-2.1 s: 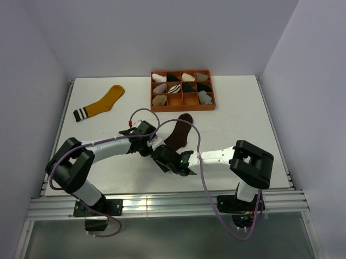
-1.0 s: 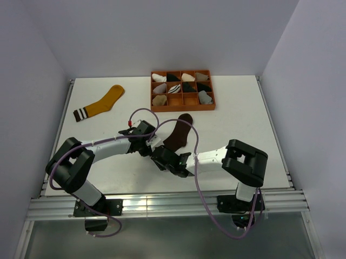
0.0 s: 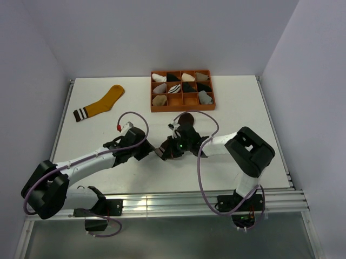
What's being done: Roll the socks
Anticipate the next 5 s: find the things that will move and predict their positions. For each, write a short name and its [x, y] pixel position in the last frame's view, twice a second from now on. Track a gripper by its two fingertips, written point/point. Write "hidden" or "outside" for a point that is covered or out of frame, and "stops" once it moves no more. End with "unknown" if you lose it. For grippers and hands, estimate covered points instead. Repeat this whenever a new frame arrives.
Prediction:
robot's left gripper: [148, 153]/[154, 148] [150, 156]/[157, 150] [154, 153]/[159, 149] stops

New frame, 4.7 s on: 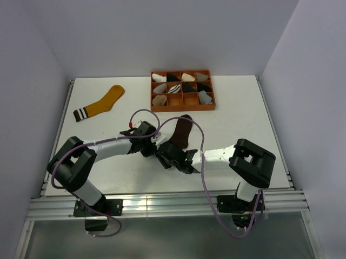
robot's left gripper: [157, 153]/[157, 153] [155, 153]/[157, 152] [149, 153]/[156, 146] [156, 154]/[162, 149] [159, 156]/[163, 152] [163, 153]/[163, 153] [163, 154]/[163, 154] [163, 154]/[163, 154] [161, 154]/[163, 153] [155, 154]/[162, 149] [159, 155]/[164, 150]
robot's right gripper: [161, 160]/[164, 157] [163, 158]/[163, 158] [168, 159]/[168, 159] [169, 159]/[169, 159] [169, 159]/[169, 159] [169, 158]/[172, 158] [165, 159]/[170, 155] [166, 161]/[171, 157] [169, 158]/[169, 158] stops

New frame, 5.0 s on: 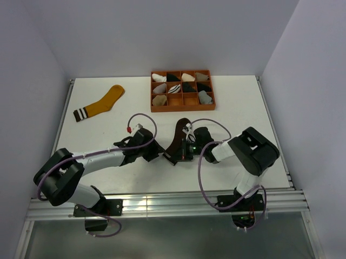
robot's right gripper: [170, 160]/[170, 160] [170, 160]/[170, 160] [170, 159]/[171, 160] [170, 157]/[175, 155] [167, 163]/[172, 159] [168, 158]/[168, 158] [170, 158]/[170, 158] [171, 158]/[171, 158] [171, 158]/[171, 158] [173, 157]/[177, 157] [170, 161]/[175, 157]

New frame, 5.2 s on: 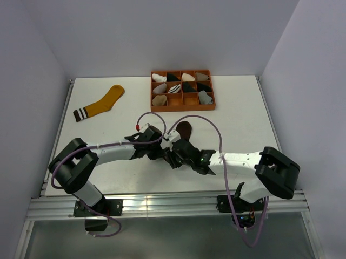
robot's left gripper: [164, 155]/[165, 154] [163, 155]/[164, 155] [164, 155]/[165, 154] [164, 155]/[165, 154] [162, 155]/[165, 153] [154, 153]/[161, 147] [159, 155]/[165, 150] [161, 155]/[168, 150] [163, 155]/[168, 151] [166, 153]/[167, 152] [165, 154]/[166, 153]

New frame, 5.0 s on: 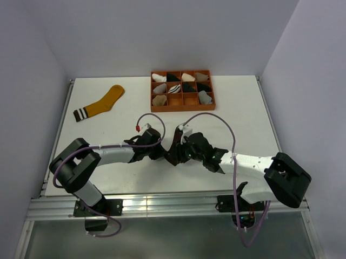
robot's left gripper: [165, 154]/[167, 153] [166, 154]/[167, 153] [165, 153]/[166, 152] [156, 157]/[164, 152] [157, 157]/[164, 152] [162, 157]/[168, 153] [167, 153]/[171, 151] [171, 153]/[171, 153] [168, 152]/[168, 152] [164, 149]/[164, 149] [164, 149]/[164, 149]
robot's right gripper: [169, 155]/[174, 153] [169, 163]/[173, 160] [171, 159]/[172, 159] [173, 159]/[173, 159] [174, 159]/[174, 159] [176, 159]/[176, 159] [176, 159]/[176, 159] [181, 154]/[183, 154] [182, 140]/[185, 139] [171, 154]/[176, 150] [167, 159]/[173, 154]

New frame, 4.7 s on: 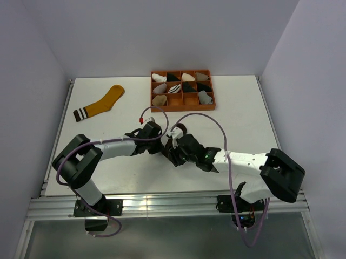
dark brown sock: [175, 142] [175, 142] [175, 142] [174, 143] [174, 141] [175, 141] [175, 141] [174, 142] [172, 144] [171, 144] [168, 145]
robot's left gripper: [164, 149]/[164, 149] [164, 150]/[164, 150] [164, 150]/[164, 149] [155, 152]/[164, 148] [152, 152]/[161, 147] [157, 151]/[166, 145] [164, 147]/[168, 144] [166, 147]/[166, 147] [162, 150]/[162, 149] stops
robot's right gripper: [169, 158]/[174, 153] [167, 158]/[172, 153] [170, 158]/[170, 158] [173, 157]/[173, 157] [173, 155]/[173, 155] [174, 152]/[174, 152] [174, 152]/[174, 152] [172, 146]/[176, 145] [166, 158]/[172, 152] [166, 164]/[172, 157] [169, 157]/[169, 157]

